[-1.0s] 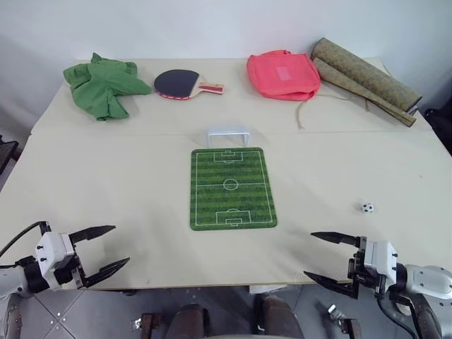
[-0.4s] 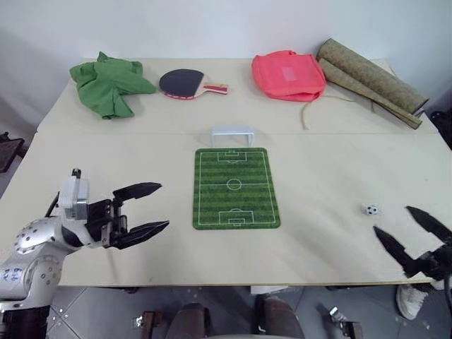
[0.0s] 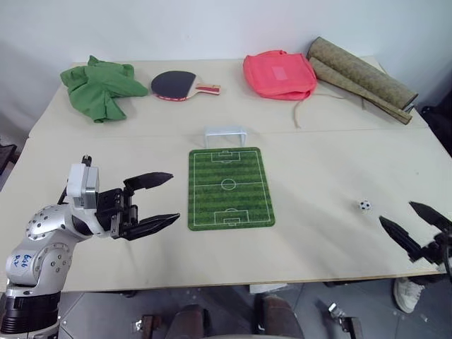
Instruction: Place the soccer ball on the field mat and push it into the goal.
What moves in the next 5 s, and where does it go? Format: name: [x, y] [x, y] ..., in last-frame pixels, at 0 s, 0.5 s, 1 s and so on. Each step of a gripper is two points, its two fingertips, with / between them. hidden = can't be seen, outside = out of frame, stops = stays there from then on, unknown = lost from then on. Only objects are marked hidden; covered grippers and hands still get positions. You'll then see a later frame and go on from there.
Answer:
small soccer ball: [364, 206] [370, 209] [364, 204] [251, 210] [226, 216] [227, 216] [231, 219] [235, 205] stops
left gripper: [173, 176]/[180, 215] [175, 180]/[181, 218] [174, 179]/[182, 217] [156, 204]/[161, 241] [156, 220]/[161, 258] [156, 219]/[161, 256] [156, 217]/[162, 253] [155, 215]/[161, 252] [150, 213]/[158, 249] [146, 212]/[156, 247] [146, 209]/[158, 244]
right gripper: [409, 202]/[379, 217] [380, 204]/[360, 214] [362, 199]/[354, 205] [246, 205]/[246, 217] [221, 211]/[222, 223] [222, 208]/[223, 223] [221, 201]/[224, 229] [222, 199]/[225, 227] [226, 215]/[228, 233] [230, 230]/[231, 238] [230, 230]/[230, 233]

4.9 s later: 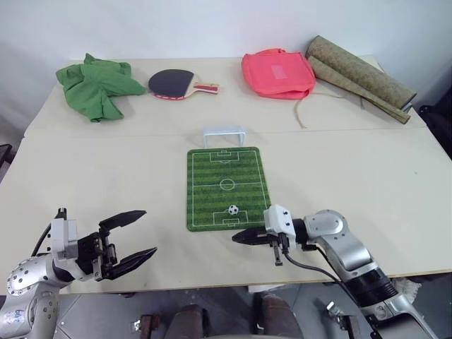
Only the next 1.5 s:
small soccer ball: [233, 210] [228, 197] [219, 145] [215, 133]
left gripper: [146, 212]/[157, 248] [145, 199]/[161, 230] [132, 186]/[153, 206] [121, 188]/[145, 213]
right gripper: [232, 237]/[232, 239] [225, 202]/[225, 205] [227, 189]/[227, 191] [313, 193]/[306, 213]

